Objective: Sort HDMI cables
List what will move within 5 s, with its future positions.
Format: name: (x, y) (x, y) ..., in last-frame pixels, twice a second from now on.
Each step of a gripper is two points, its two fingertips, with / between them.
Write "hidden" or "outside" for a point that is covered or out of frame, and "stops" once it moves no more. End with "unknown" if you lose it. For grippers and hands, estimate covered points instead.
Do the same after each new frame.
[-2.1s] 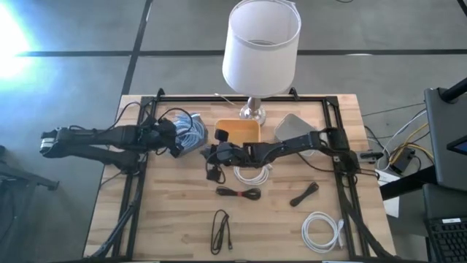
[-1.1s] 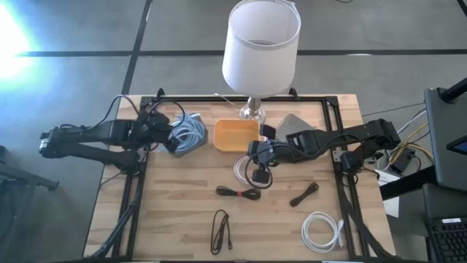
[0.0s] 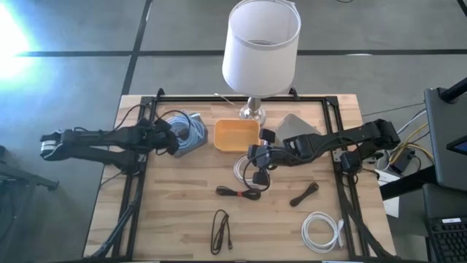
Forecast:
robot's left gripper: (166, 131)/(166, 131) (167, 135)/(167, 135) (173, 124)/(173, 125) (205, 141)/(205, 142) (207, 143)/(207, 144) (207, 144)/(207, 144) (206, 143)/(207, 146) (207, 143)/(208, 146) (220, 150)/(220, 154) (237, 168)/(237, 172) (242, 176)/(242, 180)
robot's right gripper: (249, 157)/(249, 157) (249, 157)/(249, 157) (258, 155)/(258, 155) (261, 160)/(261, 160) (256, 159)/(256, 159) (247, 163)/(247, 163) (245, 166)/(245, 166) (255, 167)/(255, 167) (268, 169)/(268, 169) stops

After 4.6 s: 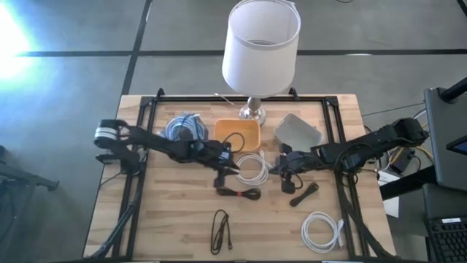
robot's left gripper: (240, 169)/(240, 173) (242, 176)/(242, 180) (242, 176)/(241, 178) (241, 180)/(240, 181) (242, 177)/(241, 183) (242, 177)/(242, 183) (242, 166)/(243, 173) stops
robot's right gripper: (269, 173)/(269, 173) (269, 172)/(269, 172) (264, 171)/(264, 171) (262, 171)/(262, 171) (262, 173)/(262, 173) (256, 175)/(256, 175) (253, 179)/(253, 179) (253, 176)/(253, 176) (251, 180)/(252, 177) (257, 180)/(257, 174) (258, 179)/(258, 173)

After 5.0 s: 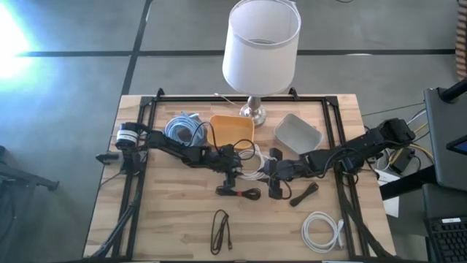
coiled white cable: (248, 164) (248, 166) (248, 166) (246, 164) (247, 173) (233, 153) (223, 129) stops
robot's left gripper: (243, 166)/(244, 173) (244, 174)/(243, 181) (242, 174)/(240, 181) (241, 180)/(241, 181) (243, 186)/(242, 188) (227, 167)/(226, 169) (222, 142)/(222, 144) (223, 137)/(223, 141) (221, 132)/(222, 140) (222, 135)/(223, 144) (220, 136)/(222, 145)
robot's right gripper: (258, 179)/(258, 173) (259, 179)/(260, 173) (259, 179)/(259, 173) (259, 179)/(259, 174) (259, 179)/(260, 174) (263, 179)/(263, 174) (263, 179)/(263, 175) (263, 179)/(263, 175) (265, 193)/(265, 187) (294, 221)/(297, 215) (305, 228)/(311, 225)

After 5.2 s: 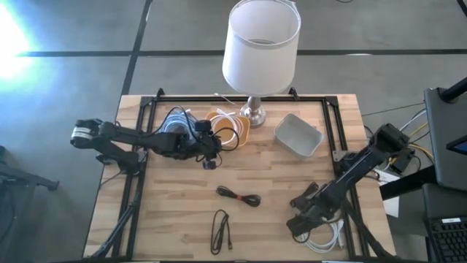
coiled white cable: (321, 232) (313, 231) (300, 224) (272, 196) (260, 187) (255, 184) (250, 187) (245, 189) (242, 181) (236, 150) (230, 128)
robot's left gripper: (220, 137)/(221, 145) (220, 137)/(221, 145) (220, 137)/(221, 145) (230, 155)/(229, 164) (246, 168)/(242, 178) (250, 168)/(247, 178) (250, 173)/(247, 183) (247, 179)/(246, 181) (244, 175)/(243, 177) (231, 133)/(231, 135) (221, 110)/(222, 112)
robot's right gripper: (302, 232)/(308, 230) (303, 236)/(306, 233) (298, 245)/(298, 245) (276, 219)/(275, 218) (262, 208)/(262, 207) (256, 203)/(256, 203) (253, 206)/(253, 205) (252, 204)/(251, 200) (262, 201)/(262, 195) (265, 200)/(265, 194) (265, 200)/(265, 194)

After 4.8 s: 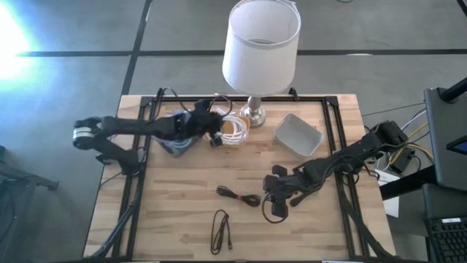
small black cable bundle: (304, 194) (304, 194) (304, 194) (304, 194) (304, 194) (304, 194) (304, 194) hidden hidden hidden (290, 161)
robot's left gripper: (223, 116)/(224, 119) (224, 112)/(225, 114) (224, 105)/(226, 107) (221, 112)/(222, 115) (217, 111)/(220, 118) (219, 108)/(223, 117) (220, 111)/(224, 120) stops
robot's right gripper: (266, 199)/(266, 194) (265, 200)/(265, 195) (265, 200)/(265, 195) (265, 200)/(265, 195) (263, 200)/(264, 195) (256, 193)/(257, 188) (256, 195)/(257, 188) (298, 204)/(299, 197) (303, 200)/(302, 192) (299, 198)/(298, 197) (283, 167)/(283, 165)

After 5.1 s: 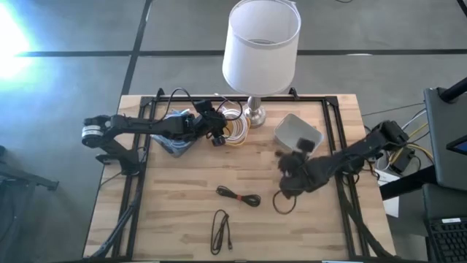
small black cable bundle: (290, 161) hidden hidden (300, 140) stops
black cable with red tie: (239, 197) (239, 197) (239, 197) (239, 197) (239, 197) (239, 197) (242, 194) (247, 190) (251, 186) (272, 160) (296, 139)
robot's left gripper: (221, 113)/(225, 122) (221, 113)/(225, 123) (221, 114)/(225, 123) (221, 114)/(225, 123) (232, 132)/(233, 142) (232, 158)/(230, 167) stops
robot's right gripper: (287, 157)/(288, 155) (297, 134)/(297, 133) (296, 137)/(299, 135) (294, 141)/(298, 137) (275, 141)/(279, 136) (255, 187)/(256, 180) (252, 200)/(252, 194) (253, 200)/(253, 195) (262, 190)/(262, 190) (284, 167)/(285, 167) (309, 143)/(310, 142)

